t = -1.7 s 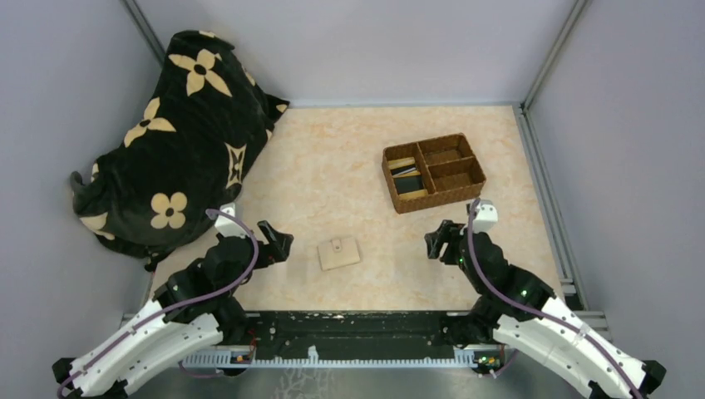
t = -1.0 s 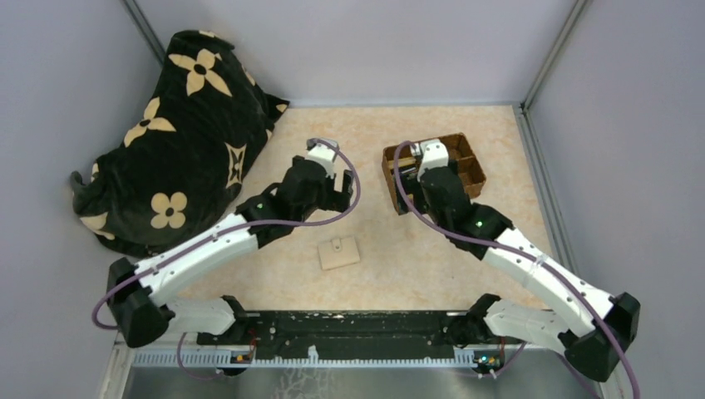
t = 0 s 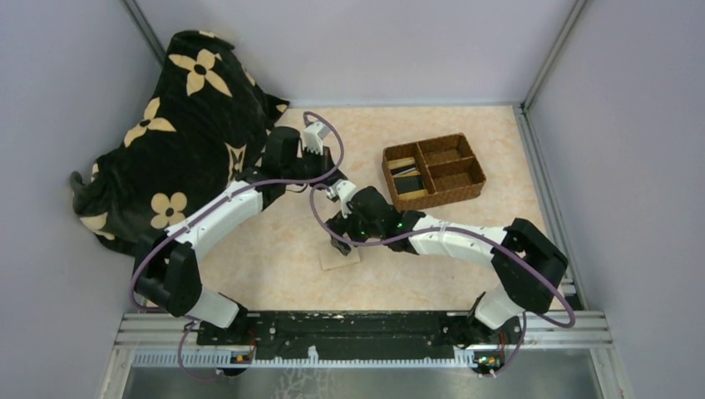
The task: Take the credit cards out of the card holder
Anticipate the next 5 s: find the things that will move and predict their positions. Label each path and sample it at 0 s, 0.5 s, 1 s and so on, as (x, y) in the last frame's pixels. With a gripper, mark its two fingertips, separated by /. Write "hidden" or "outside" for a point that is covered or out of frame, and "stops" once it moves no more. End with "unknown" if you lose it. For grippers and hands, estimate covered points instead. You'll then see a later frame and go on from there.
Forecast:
beige card holder: (339, 252) (339, 252) (339, 252) (339, 252) (339, 252) (339, 252) (339, 252) (334, 252) (326, 255) stops
robot's left gripper: (346, 179)/(346, 179) (313, 217)/(336, 218) (314, 256)/(327, 257) (309, 270)/(311, 270) (313, 283)/(322, 282) (317, 276)/(328, 273) (315, 265)/(326, 261) (295, 255)/(320, 245) (290, 265)/(299, 261) (294, 269)/(296, 268) (300, 266)/(303, 265)
robot's right gripper: (334, 241)/(351, 224) (350, 237)/(370, 221) (344, 252)/(362, 239) (349, 249)/(350, 248) (346, 259)/(350, 257) (336, 231)/(344, 227) (339, 235)/(344, 232) (345, 250)/(356, 243) (329, 250)/(341, 240) (329, 254)/(331, 252) (332, 252)/(332, 252)

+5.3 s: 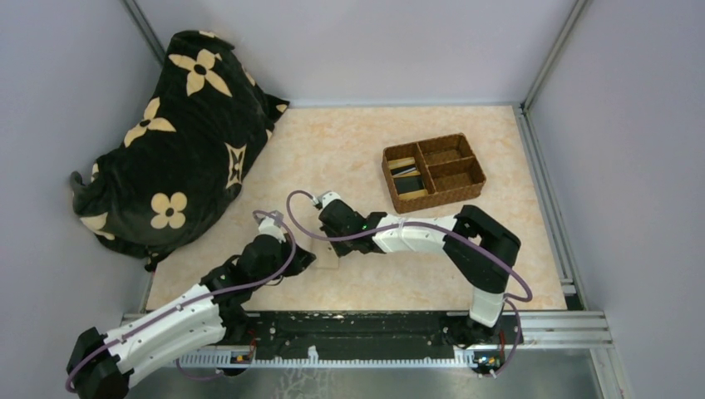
robot's right gripper: (337, 246)/(337, 246) (337, 245)/(337, 245) (329, 246)/(338, 239) (322, 248)/(331, 241) (330, 243)/(331, 242) (332, 244)/(332, 244) (330, 248)/(340, 242) (332, 256)/(344, 247) (338, 250)/(338, 250) stops

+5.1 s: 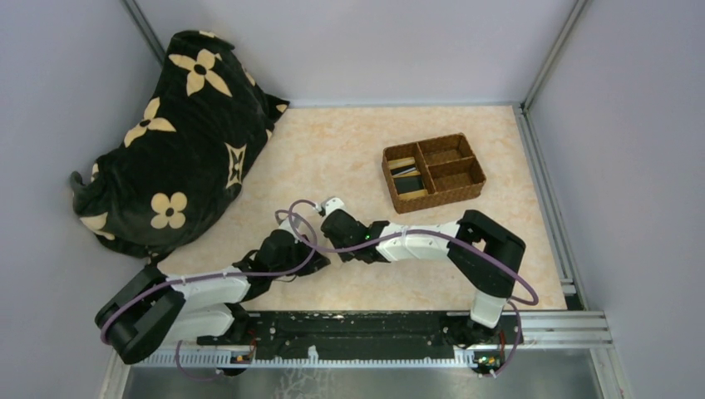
beige card holder: (335, 250) (337, 250) (338, 249) (341, 248) (342, 248) (341, 247) (338, 246) (339, 245) (343, 244) (348, 242) (352, 242)
robot's left gripper: (327, 260)/(328, 260) (333, 258)/(333, 258) (339, 253)/(339, 253) (343, 251)/(343, 251) (344, 250)/(344, 250) (338, 250)/(338, 250) (332, 246)/(332, 246) (332, 246)/(332, 246) (332, 245)/(332, 245) (334, 245)/(334, 245) (323, 234)/(329, 232)
robot's right gripper: (342, 249)/(342, 249) (345, 247)/(345, 247) (343, 248)/(343, 248) (348, 248)/(348, 248) (354, 256)/(354, 256) (343, 245)/(352, 238) (340, 246)/(352, 238) (345, 240)/(345, 240) (346, 243)/(346, 243) (355, 243)/(355, 243) (361, 231)/(361, 231)

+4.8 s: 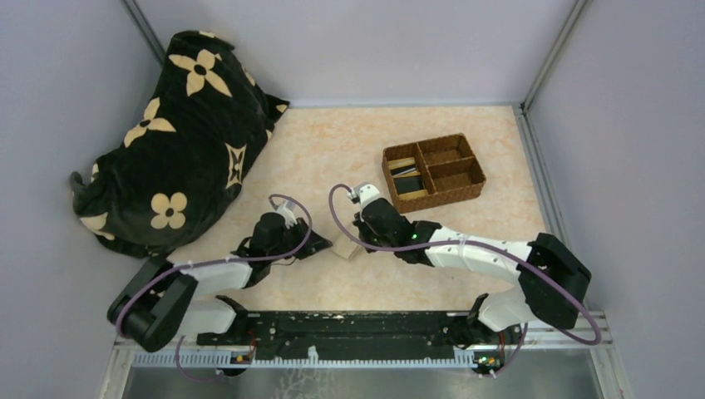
beige card holder: (351, 241) (354, 242) (358, 245) (362, 252) (368, 253) (372, 255) (372, 255) (374, 255) (377, 255) (381, 256) (389, 256)
robot's left gripper: (329, 244)/(331, 243) (321, 235)/(327, 233) (318, 238)/(324, 237) (322, 242)/(328, 240) (326, 243)/(331, 241) (327, 244)/(333, 242) (338, 250)/(344, 249) (343, 249)/(349, 247) (347, 253)/(354, 252) (355, 257)/(362, 256) (365, 252)/(371, 252)
robot's right gripper: (361, 235)/(361, 235) (356, 220)/(356, 220) (364, 230)/(364, 230) (390, 243)/(390, 243) (405, 240)/(405, 240) (403, 238)/(408, 237) (404, 231)/(409, 230) (380, 239)/(380, 239) (383, 251)/(383, 251) (388, 255)/(388, 255) (388, 255)/(388, 255)

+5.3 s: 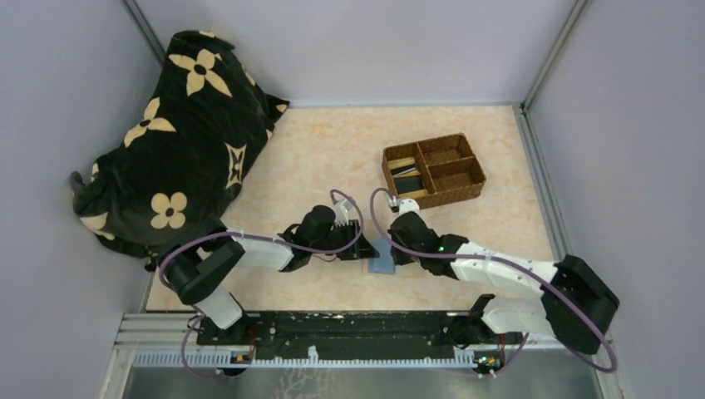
beige card holder: (393, 256) (402, 257) (402, 257) (402, 257) (402, 257) (402, 257) (405, 257) (408, 259) (408, 260) (405, 261) (402, 262)
robot's left gripper: (373, 254)/(379, 254) (382, 254)/(388, 254) (410, 246)/(416, 246) (393, 245)/(401, 246) (378, 251)/(391, 253) (381, 252)/(394, 253) (385, 252)/(399, 253) (388, 256)/(402, 258) (396, 252)/(409, 254) (402, 251)/(415, 253) (409, 249)/(421, 252)
robot's right gripper: (392, 251)/(392, 251) (405, 250)/(405, 250) (427, 242)/(427, 242) (417, 248)/(417, 248) (406, 257)/(406, 257) (404, 255)/(404, 255) (405, 254)/(405, 254) (407, 255)/(407, 255) (409, 257)/(409, 257) (405, 258)/(405, 258) (416, 254)/(416, 254)

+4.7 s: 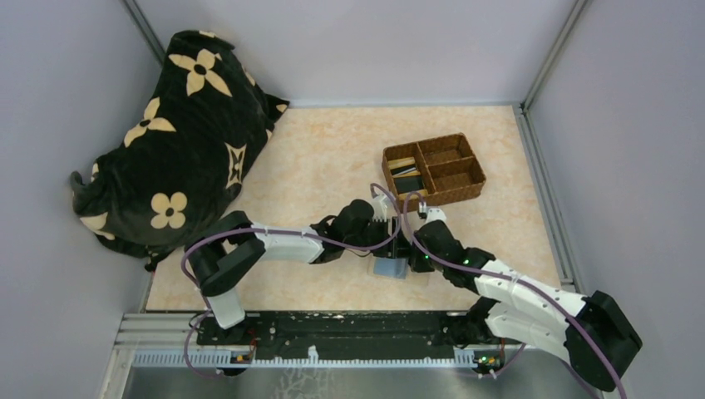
robot's left gripper: (405, 252)/(417, 254) (408, 249)/(420, 252) (386, 250)/(399, 253) (394, 255)/(394, 255) (400, 266)/(408, 267) (404, 267)/(411, 268) (405, 267)/(412, 268) (404, 267)/(412, 268) (402, 268)/(408, 268) (400, 265)/(407, 266) (397, 263)/(403, 264)
robot's right gripper: (407, 259)/(407, 259) (421, 249)/(421, 249) (415, 250)/(420, 250) (417, 263)/(417, 263) (412, 261)/(412, 261) (415, 263)/(415, 263) (430, 266)/(430, 266) (431, 266)/(431, 266) (426, 261)/(426, 261) (423, 262)/(423, 262) (421, 264)/(421, 264)

